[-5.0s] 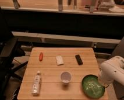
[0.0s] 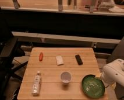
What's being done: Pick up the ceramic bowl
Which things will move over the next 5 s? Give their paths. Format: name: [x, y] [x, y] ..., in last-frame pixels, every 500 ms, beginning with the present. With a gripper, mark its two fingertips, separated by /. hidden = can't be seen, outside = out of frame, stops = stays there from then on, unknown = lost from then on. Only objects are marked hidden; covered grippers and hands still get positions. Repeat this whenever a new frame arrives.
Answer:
robot's right gripper: [112, 89]/[96, 79] [111, 90]/[96, 81] [111, 91]/[96, 81] [111, 91]/[96, 82] [112, 91]/[96, 82] [112, 92]/[96, 82] [112, 92]/[96, 83] [112, 92]/[96, 83] [109, 93]/[94, 85] [107, 95]/[92, 86] [104, 96]/[92, 87]

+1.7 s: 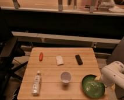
green ceramic bowl: [93, 86] [93, 86] [93, 86] [93, 86] [93, 86] [93, 86] [93, 86] [93, 86] [92, 86] [91, 85] [91, 84]
robot's right gripper: [112, 91]/[96, 82] [112, 92]/[96, 82] [112, 92]/[96, 83] [112, 92]/[96, 83] [111, 93]/[95, 84] [108, 94]/[93, 85] [106, 96]/[92, 86] [103, 94]/[94, 88] [99, 92]/[97, 91] [99, 91]/[98, 91] [100, 91]/[99, 90]

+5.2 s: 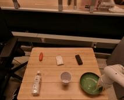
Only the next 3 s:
green ceramic bowl: [91, 83] [91, 82] [91, 82] [91, 81] [91, 80] [92, 79] [92, 77]
robot's right gripper: [100, 91]/[99, 90] [101, 89]/[100, 89] [101, 88]/[100, 87] [102, 87]/[101, 87] [102, 85]/[101, 84] [103, 83]/[102, 82] [103, 80]/[102, 80]

